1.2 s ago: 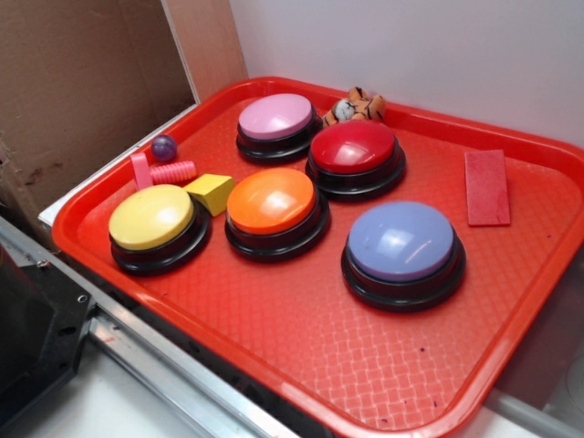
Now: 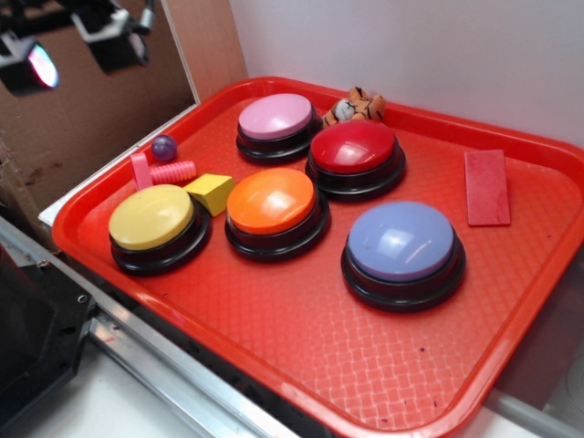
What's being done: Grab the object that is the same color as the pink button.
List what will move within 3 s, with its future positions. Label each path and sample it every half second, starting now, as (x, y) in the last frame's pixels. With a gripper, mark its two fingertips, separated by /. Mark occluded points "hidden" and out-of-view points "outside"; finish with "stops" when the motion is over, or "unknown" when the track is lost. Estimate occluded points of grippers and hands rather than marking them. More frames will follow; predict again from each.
pink toy bolt: (162, 172) (162, 172) (162, 172) (164, 172) (159, 158) (162, 100) (173, 57)
small purple ball: (163, 148) (163, 148) hidden hidden (163, 152) (152, 157) (142, 163)
robot's right gripper: (56, 87)/(127, 70) (114, 149)/(176, 123) (133, 178)/(185, 157) (150, 181)/(174, 171) (150, 160)/(169, 152) (159, 95)/(177, 90) (159, 48)/(177, 42)

